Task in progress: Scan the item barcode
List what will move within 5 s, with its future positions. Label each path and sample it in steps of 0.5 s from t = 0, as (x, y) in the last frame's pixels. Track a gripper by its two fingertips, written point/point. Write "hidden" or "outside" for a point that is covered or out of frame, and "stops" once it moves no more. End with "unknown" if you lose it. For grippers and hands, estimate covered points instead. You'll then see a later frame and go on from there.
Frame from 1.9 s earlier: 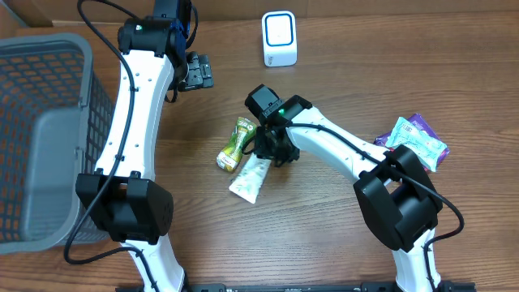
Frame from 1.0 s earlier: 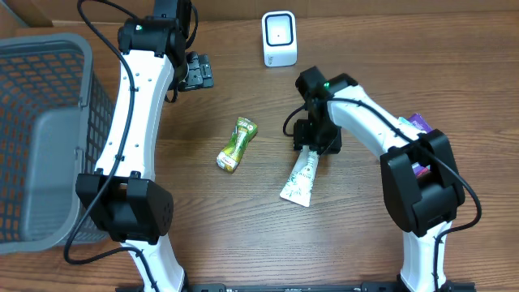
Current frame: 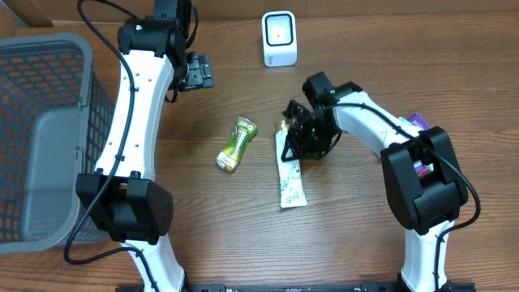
white tube with gold cap: (289, 165) (303, 165) (308, 164) (311, 164) (311, 164) (311, 164) (311, 163) (305, 156) (295, 151) (312, 161) (312, 161)
right gripper: (285, 136)/(285, 160) (302, 138)/(299, 159) (303, 142)/(309, 153) (302, 148)/(318, 146) (284, 187)/(296, 177) (287, 200)/(299, 191) (293, 204)/(307, 197) (295, 192)/(308, 186) (296, 160)/(303, 150) (323, 176)/(330, 162) (324, 154)/(329, 140)

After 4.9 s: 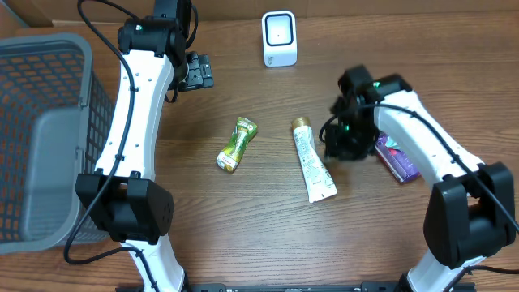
white tube with gold cap: (312, 161) (312, 161) (324, 158) (329, 158) (330, 158) (330, 158) (329, 157) (326, 148) (323, 122) (329, 83) (335, 44)
right gripper: (328, 157)/(334, 144) (307, 141)/(308, 123) (316, 152)/(328, 148) (314, 141)/(335, 138) (338, 131)/(348, 113) (332, 156)/(341, 135) (325, 169)/(336, 152) (322, 160)/(334, 148) (318, 134)/(330, 127) (322, 99)/(333, 90) (327, 63)/(336, 54)

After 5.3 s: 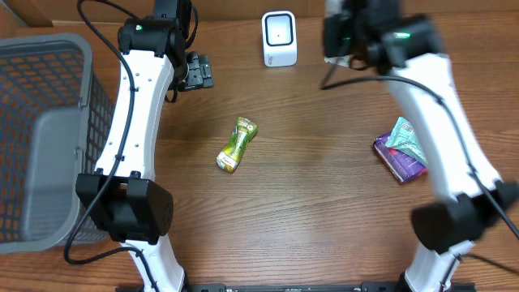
white tube with gold cap: (339, 20) (308, 20) (293, 23) (285, 43) (341, 52) (371, 100) (380, 139) (404, 139) stops
purple packet: (410, 148) (410, 148) (410, 148) (410, 148) (410, 148) (411, 148) (421, 152) (436, 157) stops
light teal packet: (417, 144) (417, 144) (417, 144) (417, 144) (417, 144) (418, 144) (428, 148) (442, 153) stops
right gripper: (329, 42)/(337, 32) (303, 34)/(313, 27) (290, 33)/(301, 26) (284, 53)/(295, 46) (333, 71)/(342, 59) (361, 112)/(371, 109) (370, 141)/(382, 147) (386, 135)/(400, 143) (340, 111)/(363, 127) (248, 124)/(259, 143) (243, 132)/(241, 150)

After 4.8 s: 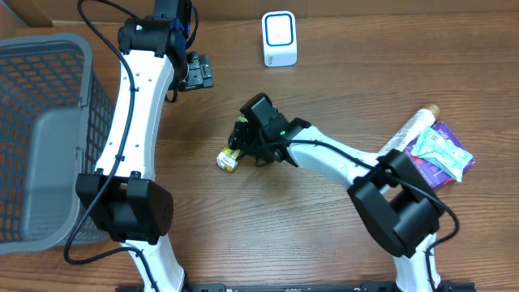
green snack pouch: (236, 144) (254, 152) (258, 154) (259, 154) (257, 153) (266, 144) (278, 99) (285, 57) (288, 34) (320, 67) hidden
right gripper: (235, 130)/(232, 148) (255, 135)/(254, 154) (269, 135)/(267, 156) (257, 148)/(261, 171) (258, 150)/(262, 172) (275, 140)/(271, 158) (290, 111)/(288, 121) (296, 82)/(298, 87) (298, 59)/(299, 65) (320, 83)/(323, 89) (323, 24)/(331, 25)

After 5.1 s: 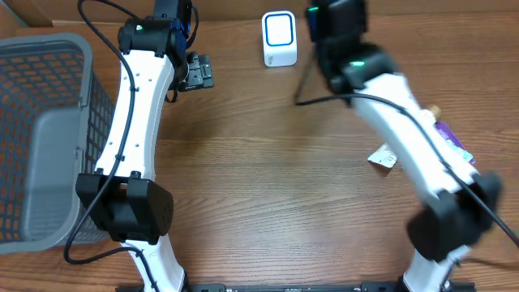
green snack pouch: hidden (298, 8) (289, 15) (286, 28) (300, 49) (343, 80) (386, 110) stops
left gripper: (206, 59)/(208, 83) (206, 59)/(208, 83) (206, 59)/(208, 83) (206, 59)/(208, 83) (206, 59)/(208, 83) (206, 59)/(208, 83) (206, 59)/(208, 83) (206, 59)/(208, 83) (206, 59)/(209, 83) (203, 70)/(206, 97) (188, 119)/(198, 159)
right gripper: (323, 8)/(332, 8) (313, 18)/(322, 20) (303, 27)/(312, 30) (299, 37)/(308, 41) (308, 57)/(317, 61) (341, 90)/(351, 95) (373, 123)/(384, 129) (376, 111)/(396, 127) (404, 100)/(417, 118) (419, 102)/(413, 133) (419, 103)/(413, 137)

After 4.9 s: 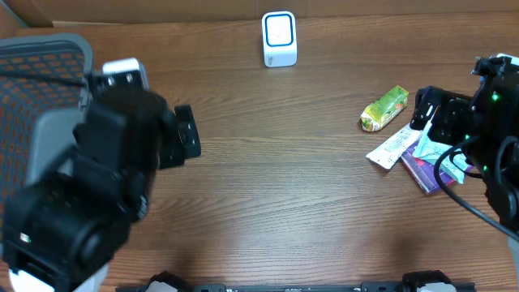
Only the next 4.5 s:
left gripper: (186, 111)/(195, 150) (195, 152)/(211, 196) (207, 169)/(217, 195) (216, 170)/(232, 194) (225, 172)/(247, 193) stops
right gripper: (421, 92)/(414, 126) (414, 146)/(407, 181) (411, 148)/(405, 182) (411, 148)/(405, 183) (411, 148)/(405, 183) (425, 134)/(414, 176) (432, 139)/(401, 169) (436, 149)/(383, 162) (414, 159)/(367, 173) (414, 159)/(367, 173)

